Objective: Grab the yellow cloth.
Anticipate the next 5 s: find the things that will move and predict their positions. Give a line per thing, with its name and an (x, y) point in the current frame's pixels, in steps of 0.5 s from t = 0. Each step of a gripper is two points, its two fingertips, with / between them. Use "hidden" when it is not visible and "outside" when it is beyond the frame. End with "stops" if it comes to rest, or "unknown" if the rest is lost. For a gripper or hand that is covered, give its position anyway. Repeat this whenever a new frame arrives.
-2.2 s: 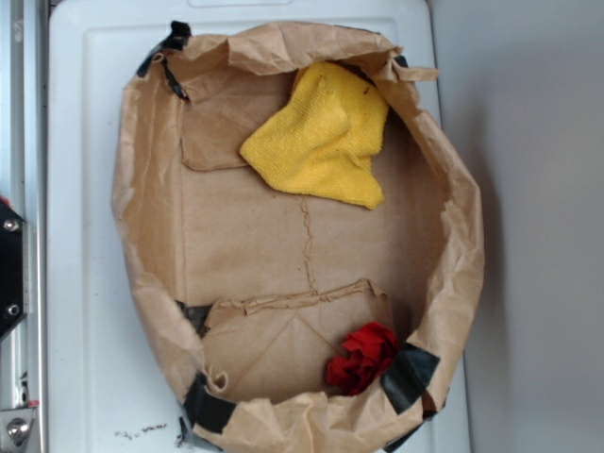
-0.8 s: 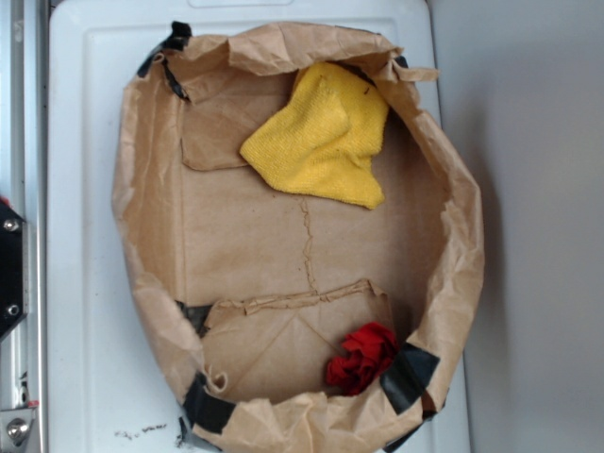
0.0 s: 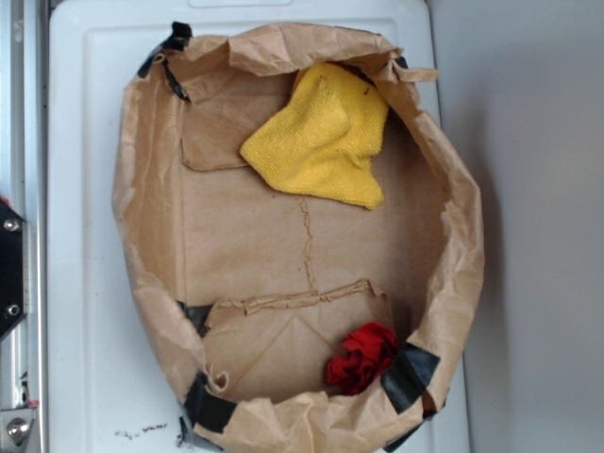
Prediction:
robot gripper: outside outside outside outside (92, 193)/(121, 363) (102, 192)/(131, 363) (112, 189)/(143, 354) (156, 177)/(182, 329) (228, 160)/(247, 302) (272, 153)/(303, 285) (294, 177)/(328, 309)

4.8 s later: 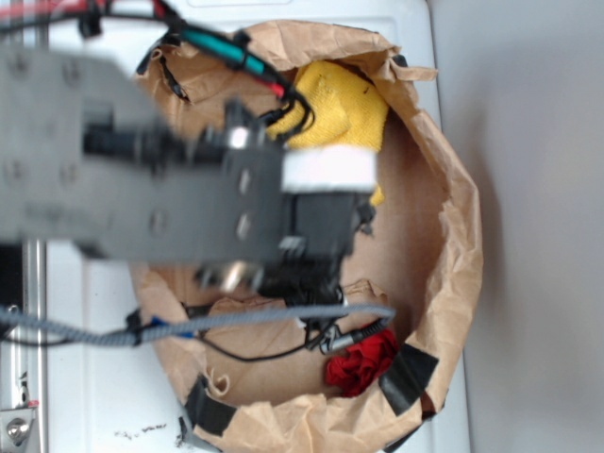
yellow cloth: (321, 139) (321, 139) (321, 139) (321, 139) (323, 139) (329, 140) (334, 141) (334, 141) hidden (334, 141) (334, 141)
robot gripper: (281, 172)/(313, 307) (312, 184)/(351, 313) (318, 185)/(361, 314) (288, 152)/(344, 273) (300, 128)/(356, 235) (332, 117)/(378, 203) (351, 132)/(385, 241) (340, 152)/(360, 284) (316, 148)/(347, 274) (299, 126)/(343, 242) (310, 93)/(357, 187)

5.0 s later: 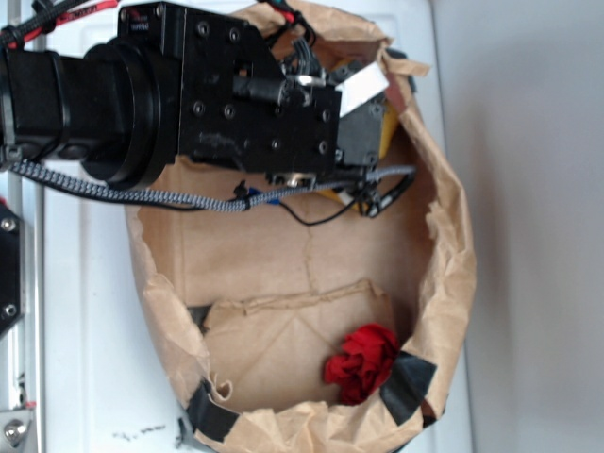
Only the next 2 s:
yellow cloth: (334, 141) (335, 141) (336, 144) (327, 169) (316, 208)
robot gripper: (310, 93)/(357, 187) (327, 101)/(365, 178) (340, 121)/(361, 167) (334, 154)/(346, 183) (321, 193)/(330, 222)

